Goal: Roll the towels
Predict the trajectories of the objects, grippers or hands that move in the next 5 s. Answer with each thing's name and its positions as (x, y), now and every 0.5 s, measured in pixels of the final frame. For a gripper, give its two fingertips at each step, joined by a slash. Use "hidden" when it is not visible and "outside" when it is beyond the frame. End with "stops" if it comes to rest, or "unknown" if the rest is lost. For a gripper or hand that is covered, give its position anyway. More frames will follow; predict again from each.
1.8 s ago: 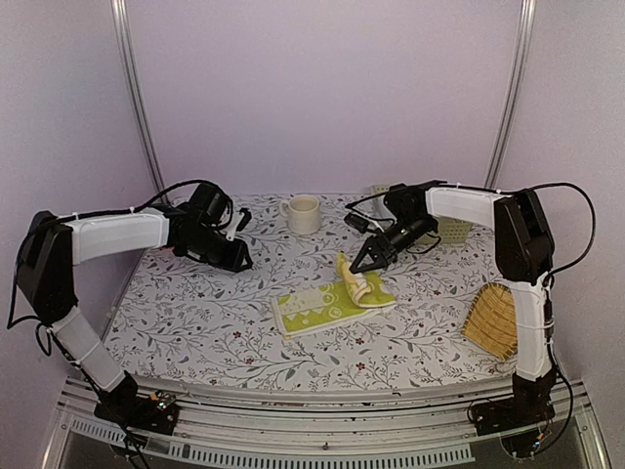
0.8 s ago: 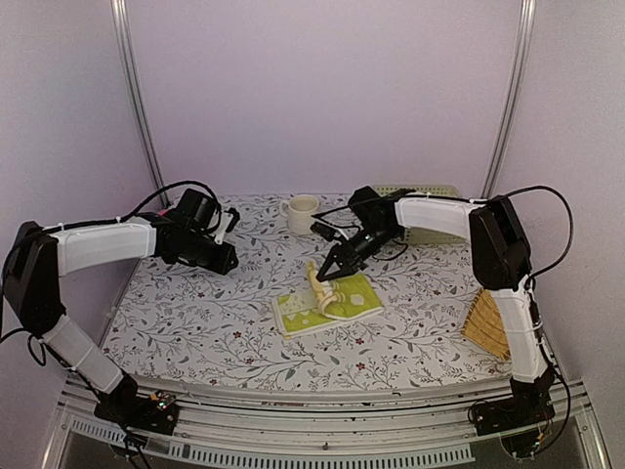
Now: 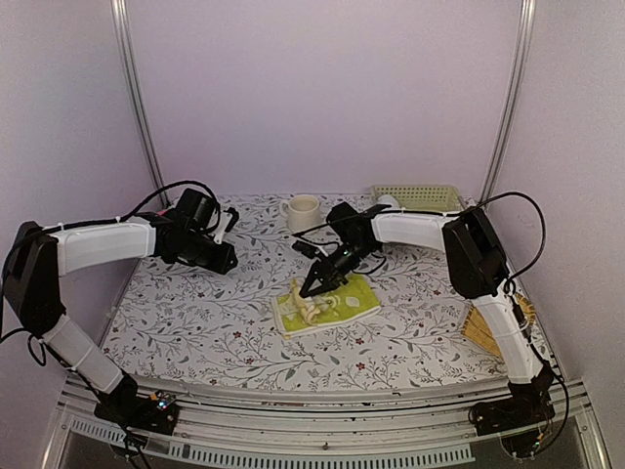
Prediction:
robot's left gripper: (227, 260)/(236, 264) (226, 260)/(235, 263) (230, 261)/(239, 263) (285, 280)/(285, 280) (282, 311)/(282, 311) (292, 282)/(292, 282) (291, 273)/(291, 273) (278, 289)/(278, 289) (294, 277)/(294, 277) (296, 278)/(297, 279) (310, 332)/(310, 332)
robot's right gripper: (303, 296)/(304, 296) (292, 300)/(293, 301) (296, 293)/(299, 295) (326, 275)/(329, 273) (344, 289)/(347, 288) (356, 322)/(358, 320) (365, 289)/(367, 284) (361, 313)/(364, 305) (352, 345)/(353, 337) (360, 272)/(367, 245) (340, 259)/(341, 257)

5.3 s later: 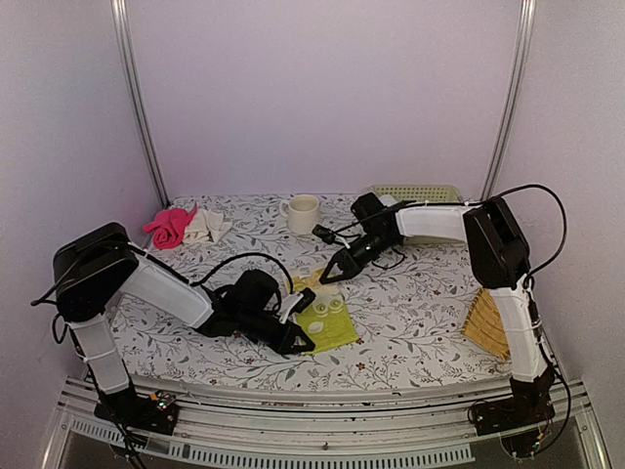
green and yellow patterned towel: (322, 310) (333, 308) (345, 306) (348, 306) (348, 305) (348, 305) (348, 304) (349, 307) (350, 313) (352, 318) (352, 322)
robot's left gripper: (313, 347)/(313, 347) (320, 344)/(320, 344) (332, 340)/(332, 340) (335, 329)/(336, 330) (305, 303)/(319, 323) (281, 292)/(302, 311) (281, 301)/(301, 318) (292, 334)/(303, 354) (329, 347)/(334, 368) (342, 346)/(345, 362) (350, 356)/(350, 357)
robot's right gripper: (323, 281)/(324, 280) (342, 291)/(343, 291) (351, 291)/(354, 290) (363, 281)/(368, 277) (383, 296)/(384, 285) (368, 345)/(367, 332) (366, 348)/(366, 336) (365, 346)/(365, 344) (370, 351)/(370, 350) (373, 354)/(373, 353) (376, 353)/(376, 352)

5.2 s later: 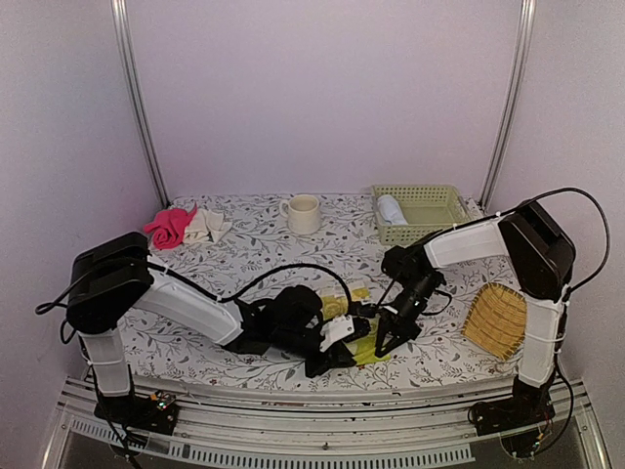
robot's left gripper: (353, 361)/(353, 362) (346, 365)/(346, 366) (345, 365)/(345, 365) (346, 365)/(346, 366) (350, 366)/(350, 366) (350, 366)/(350, 366) (350, 366)/(351, 366) (350, 366)/(351, 366) (329, 357)/(334, 359) (311, 372)/(317, 385) (349, 366)/(351, 381)
robot's right gripper: (378, 354)/(378, 353) (377, 362)/(377, 361) (376, 361)/(375, 360) (388, 328)/(386, 322) (375, 355)/(373, 347) (373, 364)/(372, 356) (371, 366)/(369, 357) (371, 373)/(368, 361) (361, 367)/(361, 364) stops

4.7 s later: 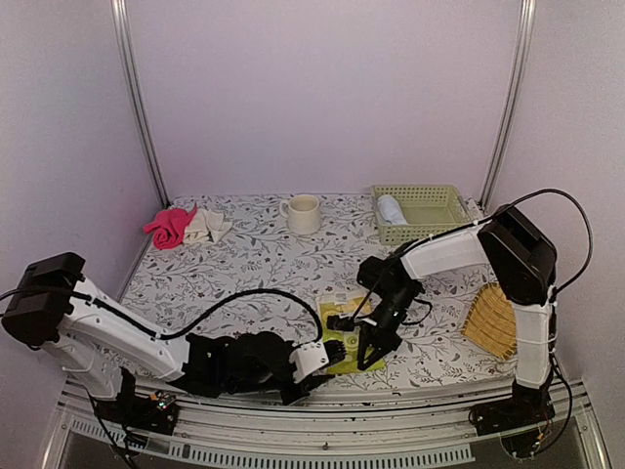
robot's left gripper: (328, 363)/(333, 377) (348, 365)/(350, 380) (348, 360)/(350, 374) (352, 364)/(353, 367) (358, 359)/(359, 360) (347, 358)/(348, 358) (347, 359)/(348, 359) (344, 358)/(344, 357) (336, 353)/(341, 353) (305, 344)/(313, 353) (339, 349)/(342, 363)
robot's right gripper: (361, 368)/(361, 367) (363, 367)/(363, 367) (363, 368)/(363, 367) (366, 363)/(364, 359) (394, 298)/(391, 287) (390, 360)/(388, 345) (366, 368)/(363, 354) (359, 362)/(359, 359) stops

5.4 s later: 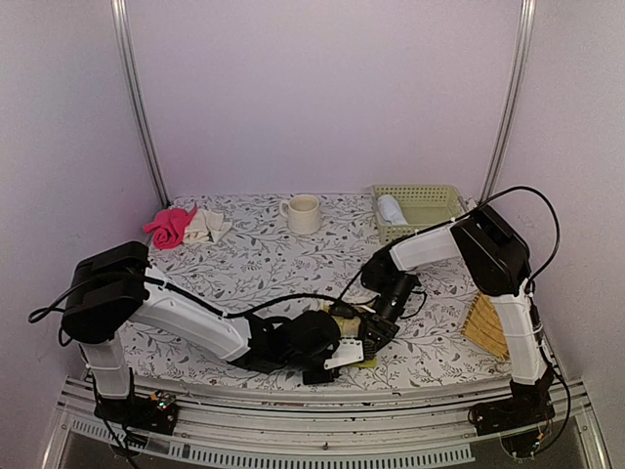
green and yellow patterned towel: (349, 338) (350, 349) (350, 351) (347, 352) (346, 352) (341, 353) (333, 349) (332, 351) (333, 351) (334, 349) (337, 346)
robot's left gripper: (342, 358)/(343, 361) (345, 375)/(346, 378) (348, 373)/(349, 374) (344, 374)/(345, 375) (345, 374)/(346, 374) (331, 368)/(337, 372) (299, 381)/(305, 398) (317, 358)/(322, 377) (325, 361)/(328, 380) (334, 369)/(335, 377) (338, 371)/(338, 373)
robot's right gripper: (360, 361)/(359, 360) (361, 337)/(361, 333) (361, 320)/(362, 314) (380, 336)/(378, 322) (361, 374)/(355, 358) (350, 373)/(350, 371) (338, 364)/(338, 363) (341, 368)/(341, 368) (342, 369)/(342, 369) (344, 363)/(342, 361) (351, 345)/(351, 343)

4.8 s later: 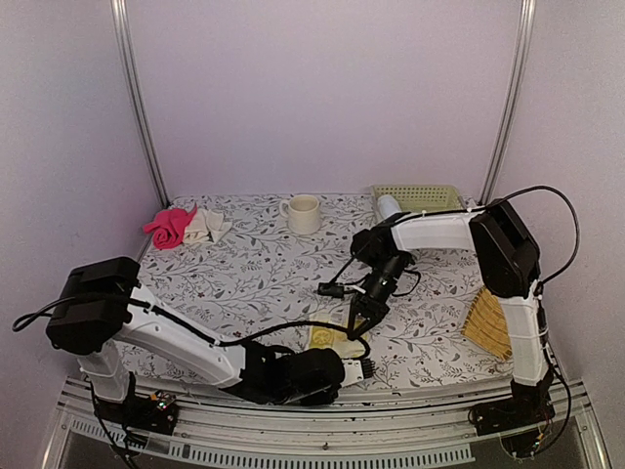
green and yellow patterned towel: (335, 348) (340, 342) (340, 338) (332, 337) (330, 336) (327, 340) (326, 345) (327, 347) (328, 348) (330, 347) (334, 341)
robot's left gripper: (336, 371)/(336, 373) (342, 367)/(343, 368) (344, 352)/(344, 353) (333, 347)/(333, 347) (333, 347)/(333, 347) (303, 329)/(309, 330) (266, 344)/(272, 356) (300, 353)/(307, 372) (315, 354)/(320, 372) (318, 360)/(320, 366) (323, 358)/(325, 362)
robot's right gripper: (351, 340)/(350, 338) (342, 339)/(343, 335) (371, 257)/(371, 244) (366, 354)/(361, 336) (349, 357)/(344, 338) (342, 350)/(341, 345) (338, 362)/(337, 358) (338, 360)/(337, 359) (339, 362)/(338, 361) (345, 342)/(342, 336) (376, 340)/(372, 325)

